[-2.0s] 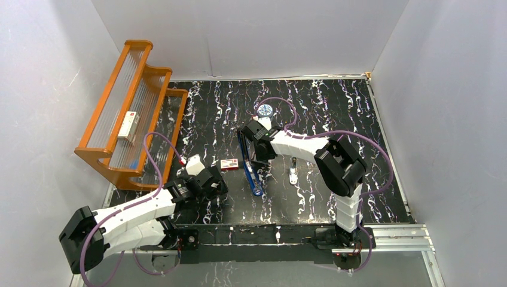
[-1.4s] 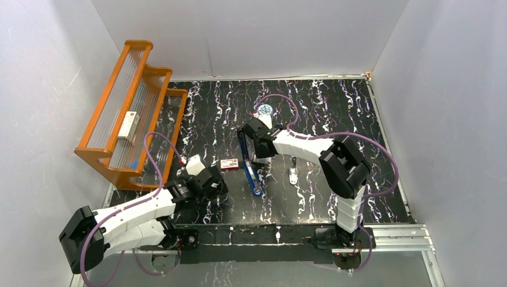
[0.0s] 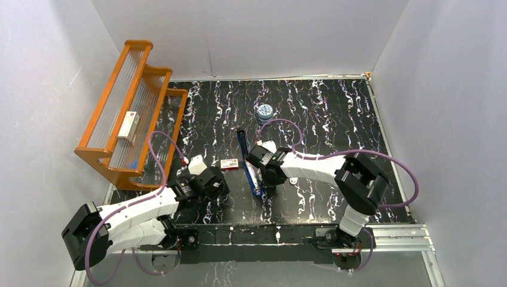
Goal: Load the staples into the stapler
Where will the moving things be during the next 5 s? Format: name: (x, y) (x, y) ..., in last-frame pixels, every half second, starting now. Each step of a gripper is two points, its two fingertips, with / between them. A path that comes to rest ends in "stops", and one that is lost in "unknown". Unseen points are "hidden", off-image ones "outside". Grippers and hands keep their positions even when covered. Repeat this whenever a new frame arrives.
robot's right gripper: (270, 184)/(276, 183) (269, 185)/(276, 184) (270, 186)/(274, 185) (268, 182)/(275, 181) (269, 181)/(274, 180) (270, 181)/(274, 180) (271, 180)/(274, 179) (285, 161)/(289, 162) (296, 165)/(300, 166) (295, 168)/(299, 168) (293, 168)/(296, 168)

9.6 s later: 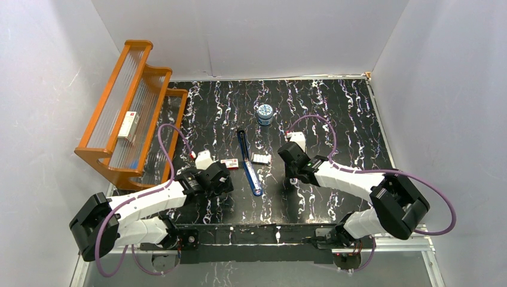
blue and black stapler: (250, 163) (250, 163) (250, 163) (250, 163) (250, 163) (250, 163) (251, 164) (252, 169) (254, 172) (257, 175) (260, 179)
robot's left gripper: (211, 191)/(230, 185) (211, 191)/(230, 185) (211, 190)/(230, 184) (212, 188)/(231, 182) (214, 194)/(230, 188) (218, 196)/(233, 190) (234, 196)/(243, 193) (250, 193)/(252, 192) (256, 191)/(256, 191) (257, 191)/(259, 190) (261, 192)/(261, 191)
robot's right gripper: (289, 169)/(293, 169) (289, 170)/(294, 170) (289, 167)/(294, 166) (273, 156)/(289, 152) (237, 138)/(253, 131) (236, 136)/(247, 131) (239, 135)/(246, 132) (240, 141)/(248, 138) (243, 142)/(250, 140) (247, 146)/(255, 144) (249, 150)/(256, 148)

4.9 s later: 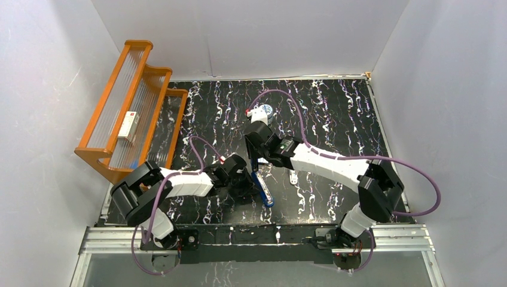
blue and black stapler: (259, 178) (263, 181) (266, 184) (267, 187) (268, 185) (268, 186) (270, 187) (268, 187) (262, 184) (253, 179) (249, 176)
robot's left gripper: (259, 191)/(259, 191) (262, 193)/(262, 193) (263, 193)/(263, 193) (264, 193)/(264, 193) (266, 192)/(266, 191) (265, 191)/(266, 190) (254, 191)/(256, 189) (249, 191)/(251, 189) (244, 194)/(247, 193) (227, 193)/(230, 192) (221, 189)/(224, 188)
robot's right gripper: (248, 149)/(256, 147) (252, 154)/(260, 151) (256, 161)/(264, 159) (259, 172)/(267, 169) (270, 189)/(277, 187) (268, 191)/(277, 188) (267, 187)/(280, 185) (270, 196)/(278, 194) (270, 198)/(277, 196) (255, 187)/(262, 184) (241, 178)/(256, 173)

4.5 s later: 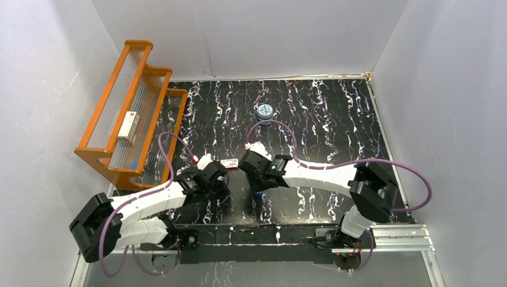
blue and black stapler: (253, 179) (249, 176) (245, 172) stops
small white and pale blue stapler: hidden hidden (293, 170) (291, 172) (290, 173) (287, 175) (277, 181) (276, 184) hidden hidden hidden
robot's left gripper: (227, 193)/(230, 192) (221, 189)/(224, 188) (229, 180)/(241, 177) (241, 180)/(254, 179) (249, 183)/(261, 182) (259, 190)/(267, 188) (256, 199)/(261, 197) (256, 198)/(260, 195) (256, 199)/(262, 196) (267, 196)/(268, 195) (271, 196)/(272, 195)
robot's right gripper: (255, 187)/(263, 184) (241, 178)/(256, 173) (281, 139)/(300, 139) (288, 150)/(300, 150) (291, 160)/(297, 159) (283, 164)/(289, 164) (273, 172)/(279, 171) (273, 171)/(279, 171) (274, 173)/(280, 172) (270, 177)/(277, 176) (271, 177)/(277, 176)

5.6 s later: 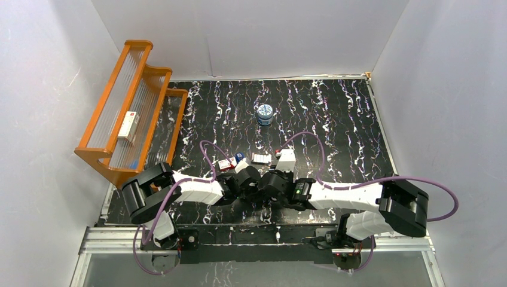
robot's left gripper: (271, 195)/(272, 195) (271, 195)/(272, 195) (271, 195)/(271, 195) (271, 194)/(271, 194) (267, 198)/(269, 197) (265, 199)/(268, 198) (264, 199)/(267, 198) (262, 199)/(265, 198) (261, 197)/(263, 196) (257, 196)/(260, 195) (252, 195)/(256, 193)
robot's right gripper: (272, 179)/(279, 179) (272, 183)/(278, 183) (272, 191)/(280, 191) (269, 189)/(281, 188) (273, 187)/(279, 186) (274, 193)/(279, 192) (275, 194)/(278, 194) (273, 190)/(283, 190) (273, 188)/(284, 187) (273, 191)/(276, 190) (270, 181)/(280, 180)

